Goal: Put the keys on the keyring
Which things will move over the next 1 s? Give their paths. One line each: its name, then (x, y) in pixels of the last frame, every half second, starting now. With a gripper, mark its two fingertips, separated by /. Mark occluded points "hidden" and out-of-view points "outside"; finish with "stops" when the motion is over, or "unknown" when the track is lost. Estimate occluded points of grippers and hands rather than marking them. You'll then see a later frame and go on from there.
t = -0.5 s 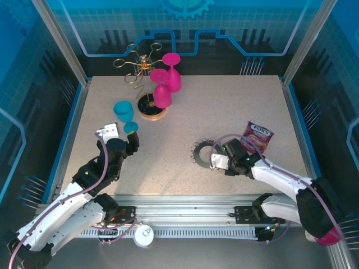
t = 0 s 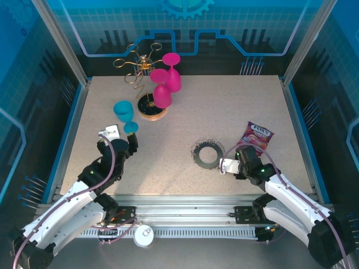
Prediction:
robot's left gripper: (109, 138)/(129, 134) (109, 134)/(131, 132) (120, 131)/(139, 133)
robot's right gripper: (237, 167)/(237, 158) (241, 140)/(252, 136) (234, 132)/(246, 130)

